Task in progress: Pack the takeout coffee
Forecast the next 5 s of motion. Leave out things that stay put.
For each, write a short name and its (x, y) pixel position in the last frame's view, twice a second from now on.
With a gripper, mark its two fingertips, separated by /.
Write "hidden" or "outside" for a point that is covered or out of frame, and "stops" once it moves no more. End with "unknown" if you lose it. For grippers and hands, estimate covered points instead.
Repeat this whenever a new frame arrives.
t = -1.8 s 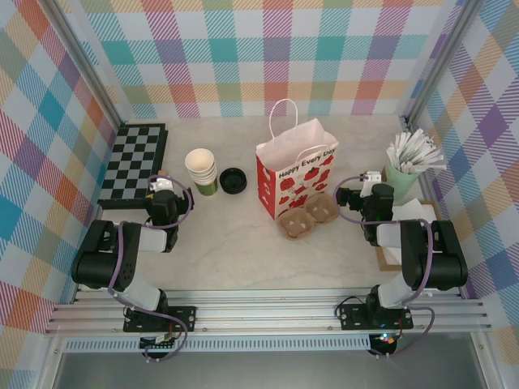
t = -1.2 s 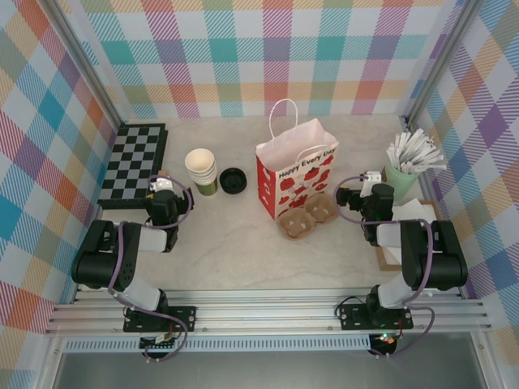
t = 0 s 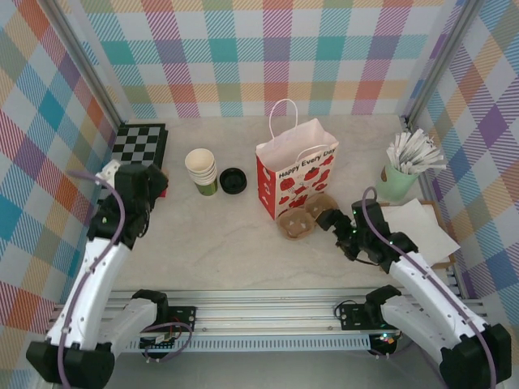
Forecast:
red and white paper bag: (296, 168) (296, 168) (289, 148) (285, 131) stops
brown cardboard cup carrier: (308, 216) (308, 216) (297, 194) (292, 178) stops
green paper cup: (201, 167) (201, 167) (201, 167) (201, 167) (203, 166) (204, 165) (203, 159) (197, 150) (203, 150) (209, 154) (218, 168)
robot's left gripper: (127, 196)/(153, 174) (173, 163)/(191, 156) (179, 163)/(192, 160) (182, 165)/(191, 164) (184, 165)/(189, 164) (188, 161)/(188, 161) (189, 153)/(189, 153) (178, 136)/(178, 136) (175, 124)/(175, 124) (180, 146)/(200, 140) (195, 146)/(201, 146)
robot's right gripper: (319, 221)/(336, 242) (296, 219)/(310, 238) (283, 195)/(295, 209) (276, 172)/(288, 186) (293, 172)/(312, 186) (297, 179)/(318, 192) (294, 173)/(316, 184) (289, 166)/(311, 175) (278, 162)/(299, 170) (253, 159)/(272, 166) (256, 163)/(276, 170)

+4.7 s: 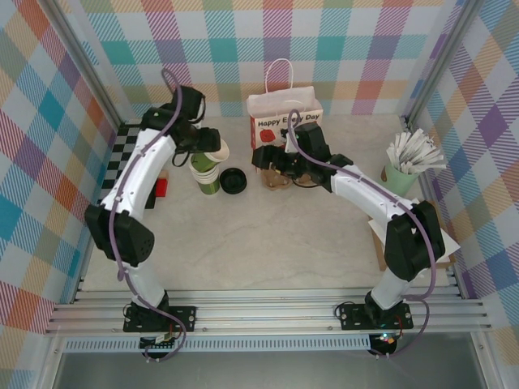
green paper cup: (209, 155) (224, 177) (238, 199) (257, 223) (270, 217) stops
stack of green paper cups: (206, 173) (206, 173) (205, 173) (205, 173) (205, 173) (204, 172) (201, 172) (198, 171) stops
robot's left gripper: (190, 147)/(212, 145) (196, 142)/(196, 142) (194, 136)/(194, 136) (246, 211)/(246, 211) (258, 206)/(262, 208) (233, 195)/(258, 196) (223, 190)/(248, 182) (218, 186)/(240, 176) (217, 186)/(241, 176) (220, 196)/(237, 183) (222, 193)/(231, 183)
robot's right gripper: (252, 160)/(271, 166) (258, 163)/(278, 170) (260, 164)/(281, 168) (274, 160)/(298, 166) (278, 169)/(301, 175) (277, 169)/(301, 175) (277, 169)/(301, 175) (278, 169)/(303, 175) (278, 169)/(303, 175) (280, 171)/(305, 176) (284, 174)/(310, 176)

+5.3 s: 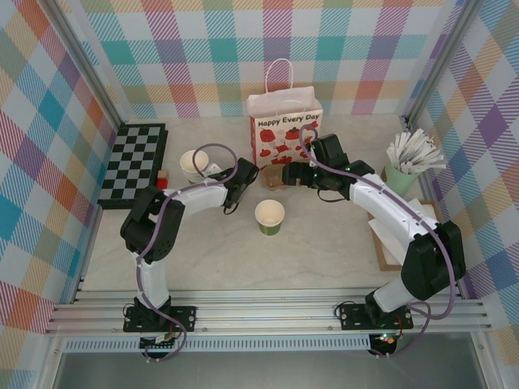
black plastic lid: (234, 182) (236, 184) (237, 186) (238, 188) (243, 184) (248, 178) (255, 170) (259, 160) (259, 163) (256, 184) (252, 194)
robot's left gripper: (223, 192)/(232, 183) (226, 189)/(228, 187) (227, 193)/(227, 193) (227, 197)/(227, 197) (229, 185)/(229, 185) (237, 175)/(237, 175) (241, 171)/(241, 171) (199, 150)/(227, 146) (220, 163)/(237, 159) (237, 178)/(243, 182) (241, 188)/(244, 191)
robot's right gripper: (286, 176)/(312, 178) (288, 175)/(314, 178) (289, 175)/(315, 177) (284, 179)/(309, 181) (259, 177)/(273, 178) (250, 170)/(262, 170) (259, 172)/(262, 172) (278, 149)/(281, 146) (262, 159)/(263, 157) (255, 192)/(255, 192) (252, 196)/(252, 196)

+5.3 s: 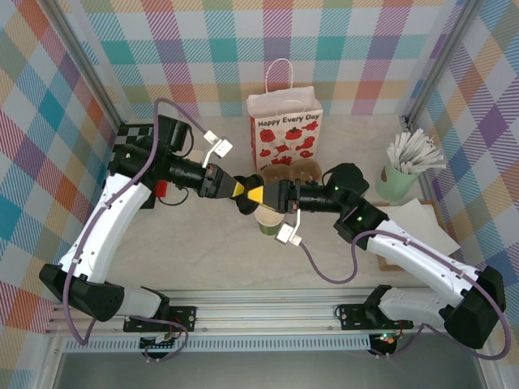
black plastic lid: (250, 194) (251, 189) (257, 201) (262, 209) (267, 209) stops
robot's left gripper: (243, 189)/(244, 191) (241, 184)/(241, 184) (238, 191)/(238, 191) (251, 208)/(251, 208) (257, 207)/(257, 207) stops
robot's right gripper: (249, 196)/(249, 196) (255, 198)/(252, 176) (294, 178)/(321, 167) (288, 206)/(305, 218) (284, 208)/(297, 219) (283, 212)/(293, 221) (283, 214)/(290, 220) (284, 218)/(291, 223) (281, 216)/(293, 224) (275, 219)/(285, 226) (276, 219)/(287, 226)

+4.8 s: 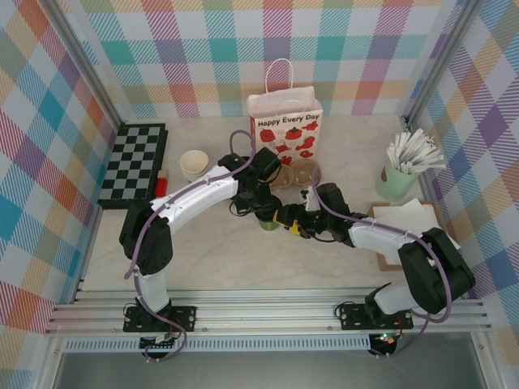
robot's right gripper: (274, 218)/(285, 226) (275, 219)/(287, 227) (272, 222)/(284, 231) (288, 187)/(299, 197) (285, 203)/(292, 210) (282, 209)/(286, 213) (283, 211)/(286, 215) (276, 193)/(284, 201) (275, 204)/(284, 212) (282, 189)/(299, 203) (283, 204)/(297, 218)

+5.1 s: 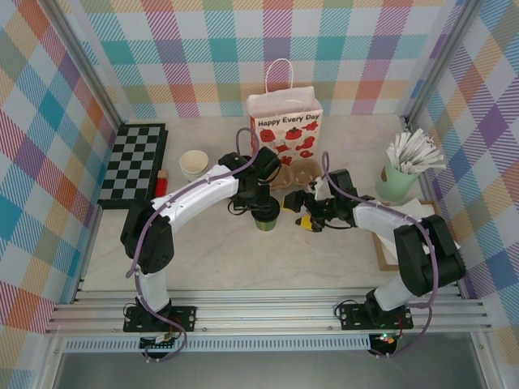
green paper cup: (265, 214) (265, 214) (266, 213) (266, 211) (266, 211) (266, 211) (266, 211) (266, 211) (266, 211) (269, 210) (305, 196)
black plastic lid: (265, 209) (265, 209) (266, 208) (266, 207) (266, 207) (266, 207) (266, 206) (266, 206) (266, 206) (269, 205) (305, 192)
robot's left gripper: (256, 207)/(256, 207) (256, 208)/(256, 208) (255, 210)/(255, 210) (256, 205)/(256, 205) (256, 205)/(257, 205) (254, 204)/(258, 204) (233, 189)/(256, 185) (203, 210)/(231, 198) (214, 221)/(240, 207) stops
robot's right gripper: (281, 208)/(295, 222) (278, 213)/(292, 227) (277, 214)/(290, 229) (275, 202)/(289, 216) (267, 208)/(280, 224) (267, 207)/(281, 224) (267, 205)/(285, 219) (262, 199)/(286, 202) (256, 209)/(281, 206) (258, 207)/(279, 205) (294, 194)/(314, 196)

